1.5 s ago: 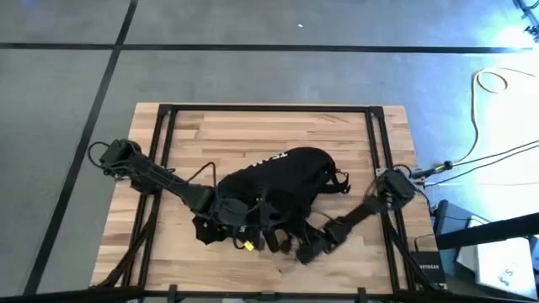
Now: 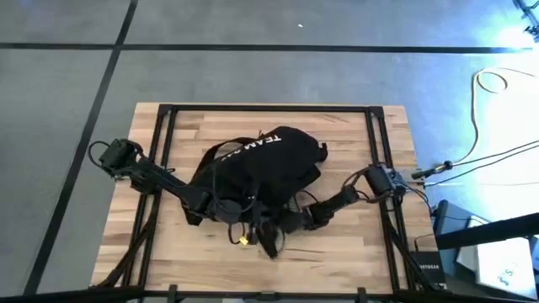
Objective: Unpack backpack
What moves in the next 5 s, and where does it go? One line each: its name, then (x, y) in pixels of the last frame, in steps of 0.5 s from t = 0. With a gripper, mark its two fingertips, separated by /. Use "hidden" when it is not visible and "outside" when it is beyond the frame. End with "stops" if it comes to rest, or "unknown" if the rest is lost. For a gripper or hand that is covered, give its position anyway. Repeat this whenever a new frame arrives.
black TEAM 247 backpack: (257, 176) (257, 177) (257, 181) (259, 192) (257, 196) (257, 192) (257, 188) stops
left gripper: (275, 211)/(275, 207) (274, 217)/(274, 213) (274, 225)/(275, 221) (267, 246)/(269, 241) (267, 253)/(270, 248) (265, 245)/(268, 239) (260, 231)/(263, 224) (248, 206)/(250, 201) (235, 184)/(235, 181) (227, 173)/(227, 171) (218, 172)/(218, 169)
right gripper: (259, 222)/(261, 215) (287, 237)/(290, 221) (309, 246)/(314, 222) (308, 231)/(320, 208) (297, 220)/(305, 199) (289, 215)/(295, 198) (285, 210)/(289, 198) (285, 201)/(287, 193) (293, 186)/(293, 183) (317, 180)/(317, 178) (324, 178)/(324, 176)

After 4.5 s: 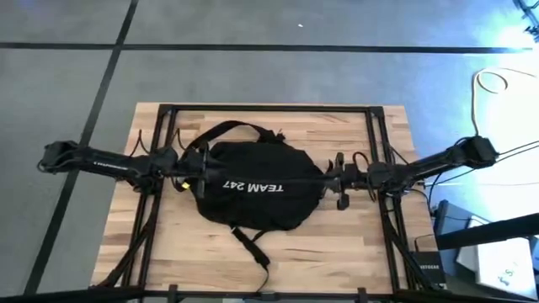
left gripper: (227, 173)/(227, 171) (218, 172)/(218, 169) (211, 174)/(211, 172) stops
right gripper: (317, 180)/(317, 178) (324, 178)/(324, 176) (329, 180)/(329, 177) stops

